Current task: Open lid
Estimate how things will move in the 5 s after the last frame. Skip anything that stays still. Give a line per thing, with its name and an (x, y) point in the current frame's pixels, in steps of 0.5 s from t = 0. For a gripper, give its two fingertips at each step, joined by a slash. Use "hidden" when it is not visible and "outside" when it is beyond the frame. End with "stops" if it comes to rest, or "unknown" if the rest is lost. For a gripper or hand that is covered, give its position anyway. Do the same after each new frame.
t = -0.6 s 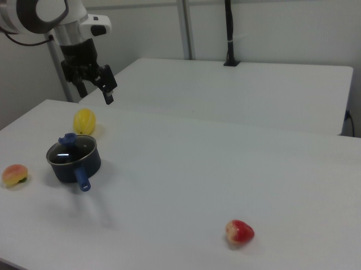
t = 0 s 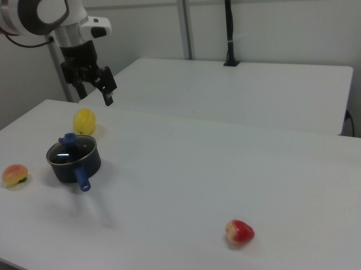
glass lid with blue knob: (71, 148) (71, 148) (71, 148) (71, 148) (71, 148) (71, 148) (71, 148) (71, 148) (71, 145) (70, 141) (70, 137)
gripper: (110, 104)/(86, 98) (110, 105)/(86, 99) (86, 106)/(66, 99) (76, 115)/(59, 106) (78, 125)/(61, 116) (77, 133)/(59, 125) (78, 139)/(61, 133) (77, 144)/(61, 138) (76, 145)/(65, 141) (76, 145)/(65, 141) (72, 130)/(61, 127)

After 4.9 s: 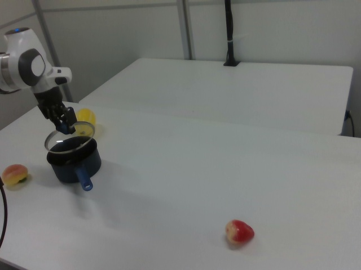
glass lid with blue knob: (69, 137) (77, 140) (85, 143) (94, 147) (112, 183) (126, 210) (130, 217) stops
gripper: (73, 132)/(62, 129) (66, 115)/(53, 111) (81, 113)/(64, 111) (104, 139)/(84, 137) (125, 182)/(105, 180) (135, 204)/(117, 203) (139, 211)/(121, 211) (139, 212)/(119, 212) (145, 199)/(116, 198) (145, 157)/(116, 153) (115, 123)/(89, 116)

